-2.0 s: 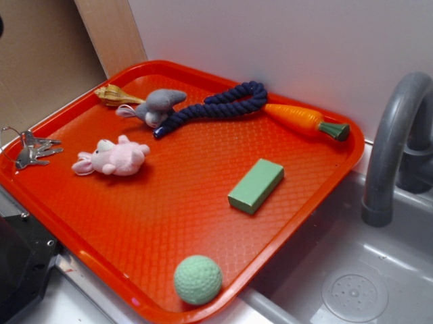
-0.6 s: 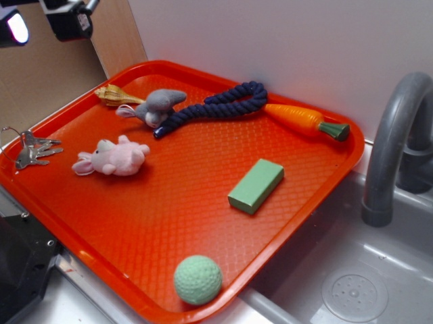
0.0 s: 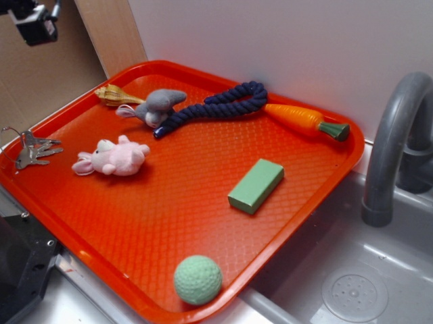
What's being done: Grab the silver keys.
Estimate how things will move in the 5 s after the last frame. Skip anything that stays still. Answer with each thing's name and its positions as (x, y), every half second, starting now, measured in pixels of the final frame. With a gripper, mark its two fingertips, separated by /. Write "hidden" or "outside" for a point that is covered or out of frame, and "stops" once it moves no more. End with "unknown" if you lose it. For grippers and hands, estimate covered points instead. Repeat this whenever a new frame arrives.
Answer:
robot's right gripper: outside/(48, 42) outside/(26, 64) outside/(8, 96) outside/(10, 110) outside/(33, 137) (13, 156)/(36, 156) (25, 154)/(37, 155) (30, 156)/(42, 157) (29, 155)/(41, 156) (29, 87)/(40, 87) (6, 61)/(34, 61)

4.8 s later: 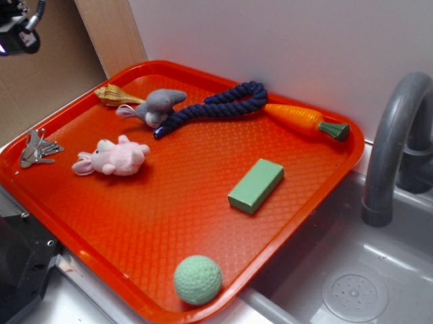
silver keys on a ring: (38, 149) (38, 149) (38, 149) (38, 149) (38, 149) (38, 149) (36, 151) (33, 152) (29, 155) (45, 156) (57, 161)
robot's right gripper: (13, 52)/(30, 51) outside/(41, 80) (6, 97)/(54, 96) (15, 122)/(61, 125) (18, 128)/(63, 130) (39, 134)/(71, 136) (44, 141)/(58, 142) (46, 140)/(58, 141) (30, 133)/(41, 134) outside/(8, 93) outside

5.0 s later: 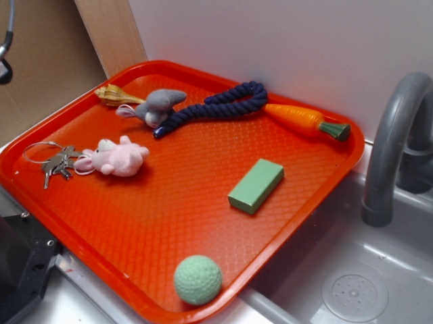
silver keys on a ring: (57, 161) (57, 161) (57, 161) (57, 161) (57, 161) (52, 162) (61, 154) (64, 151) (55, 163) (62, 102) (46, 49)
robot's right gripper: outside outside/(9, 89) outside/(37, 136) (8, 153)/(49, 151) (12, 156)/(54, 155) (30, 153)/(72, 154) (55, 147)/(83, 148) (71, 145)/(85, 146) (66, 147)/(77, 148) (56, 91)/(66, 93) (41, 13)/(47, 14)

